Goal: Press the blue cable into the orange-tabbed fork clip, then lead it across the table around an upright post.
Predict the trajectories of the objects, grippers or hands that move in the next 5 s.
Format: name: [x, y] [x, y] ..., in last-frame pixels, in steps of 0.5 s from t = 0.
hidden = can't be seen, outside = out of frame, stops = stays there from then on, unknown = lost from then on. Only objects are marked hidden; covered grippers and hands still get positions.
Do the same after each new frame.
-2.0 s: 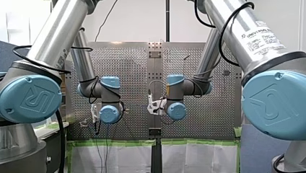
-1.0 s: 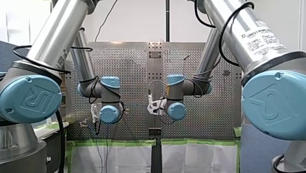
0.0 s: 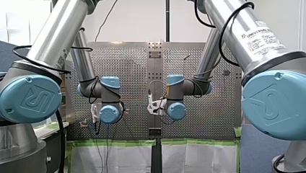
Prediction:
robot's left gripper: [120, 106] [120, 106] [120, 106] [120, 106] [120, 106] [120, 110] [120, 110] [120, 110] [119, 105] [120, 103] [116, 112]
robot's right gripper: [164, 102] [164, 102] [164, 102] [164, 102] [164, 102] [164, 102] [162, 106] [157, 115] [163, 106] [161, 97] [156, 104]

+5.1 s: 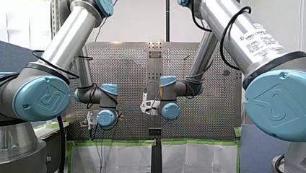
blue cable: [104, 130] [102, 133] [102, 134] [101, 134] [100, 133] [99, 132] [99, 131] [98, 131] [98, 130] [98, 129] [98, 128]
robot's left gripper: [115, 114] [111, 120] [109, 128] [110, 124] [107, 123] [105, 123] [107, 120] [108, 118] [108, 118] [108, 115] [108, 113]
robot's right gripper: [156, 105] [153, 114] [156, 123] [152, 122] [151, 118] [150, 117] [150, 117] [152, 117] [154, 116] [156, 113] [162, 110]

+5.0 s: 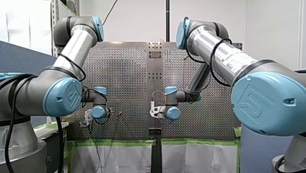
blue cable: [98, 128] [98, 128] [98, 128] [100, 130] [102, 131] [105, 130] [107, 129] [108, 130] stops
robot's left gripper: [108, 113] [107, 113] [104, 116] [105, 123] [108, 121] [109, 116] [112, 112] [114, 117] [114, 122] [115, 120] [115, 119]

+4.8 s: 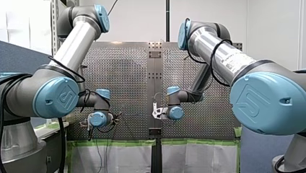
robot's left gripper: [114, 119] [114, 119] [117, 119] [121, 119] [124, 115] [126, 115] [127, 114] [126, 115] [125, 115] [124, 115] [128, 109]

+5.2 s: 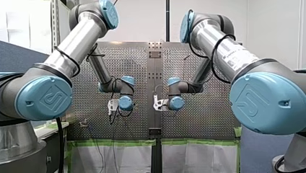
blue cable: [113, 126] [114, 124] [115, 123] [116, 120] [117, 119] [118, 116] [119, 114] [119, 114] stops
robot's left gripper: [129, 106] [133, 95] [135, 78] [135, 67] [136, 63] [140, 56] [143, 47] [152, 52] [157, 46] [164, 52] [167, 46]
robot's right gripper: [166, 106] [165, 91] [165, 75] [166, 62] [169, 53] [175, 48] [183, 44] [190, 42] [198, 42] [204, 42] [207, 43]

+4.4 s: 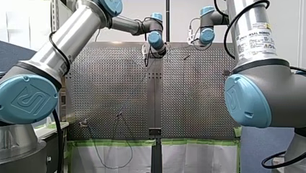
blue cable: [120, 113] [120, 112] [121, 112] [121, 112] [122, 112] [122, 112] [122, 112] [123, 111] [126, 109] [131, 107] [138, 104]
robot's left gripper: [163, 52] [167, 47] [171, 42] [171, 48] [174, 55] [173, 60] stops
robot's right gripper: [203, 42] [206, 43] [208, 45] [210, 49] [213, 50] [211, 59] [211, 65] [210, 73] [209, 86] [214, 101] [224, 114]

